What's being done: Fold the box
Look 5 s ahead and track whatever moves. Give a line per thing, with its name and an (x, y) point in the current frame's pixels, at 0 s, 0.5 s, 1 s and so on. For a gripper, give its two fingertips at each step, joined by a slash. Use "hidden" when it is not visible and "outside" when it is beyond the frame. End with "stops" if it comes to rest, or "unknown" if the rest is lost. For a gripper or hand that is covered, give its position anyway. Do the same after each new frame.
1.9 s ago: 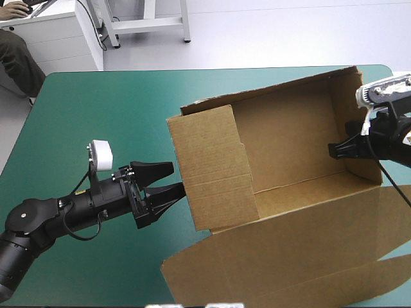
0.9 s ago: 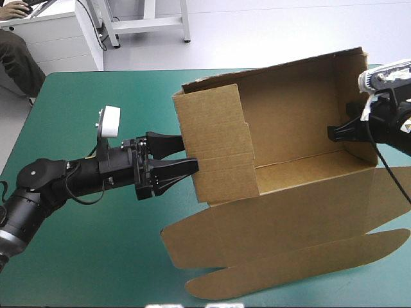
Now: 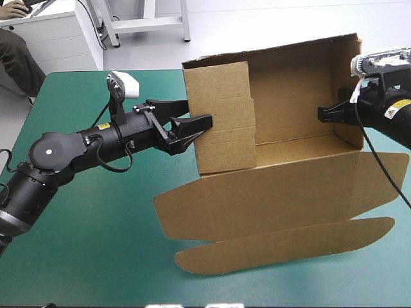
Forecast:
brown cardboard box: (278, 152) (271, 145) (263, 138) (257, 145) (249, 182) (247, 207) (244, 215) (242, 218) stops
left gripper: (202, 108)/(212, 121) (197, 107)/(206, 115) (192, 106)/(201, 109) (189, 106)/(196, 108) (187, 123)/(195, 125) (190, 139)/(197, 140) (189, 148)/(196, 149) (183, 152)/(195, 155) (174, 153)/(196, 157) (144, 131)/(167, 136) (116, 127)/(137, 133)
right gripper: (340, 94)/(348, 94) (332, 89)/(340, 89) (324, 84)/(333, 84) (317, 93)/(326, 93) (305, 118)/(313, 118) (298, 140)/(305, 140) (293, 152)/(300, 152) (284, 156)/(299, 154) (272, 155)/(305, 150) (276, 143)/(307, 139) (278, 136)/(309, 131)

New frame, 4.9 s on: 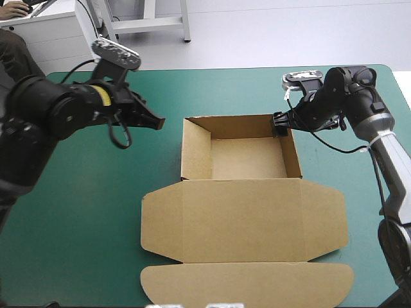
brown cardboard box: (244, 219) (244, 219) (244, 219) (267, 200) (305, 167) (349, 163) stops
left gripper: (121, 114)/(144, 120) (101, 171)/(116, 177) (81, 229)/(89, 233) (74, 251)/(78, 255) (74, 250)/(79, 254) (75, 249)/(80, 253) (75, 249)/(80, 253) (75, 249)/(80, 253) (76, 248)/(80, 252) (78, 243)/(83, 247) (80, 240)/(85, 244)
right gripper: (278, 134)/(310, 130) (279, 140)/(306, 136) (279, 146)/(302, 142) (303, 131)/(319, 128) (343, 101)/(351, 100) (409, 115)/(409, 116) (405, 103)/(410, 106) (399, 90)/(410, 94) (345, 79)/(373, 81) (324, 126)/(351, 126) (337, 192)/(361, 192)

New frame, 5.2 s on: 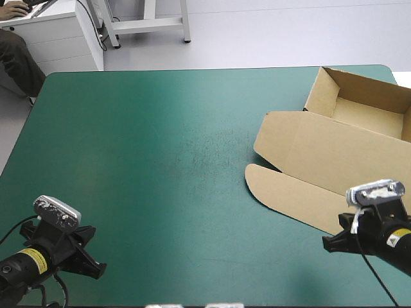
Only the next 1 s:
left gripper: (81, 239)/(85, 243) (88, 246)/(92, 250) (95, 253)/(99, 257)
right gripper: (344, 220)/(366, 220) (344, 236)/(365, 236) (344, 251)/(363, 251)

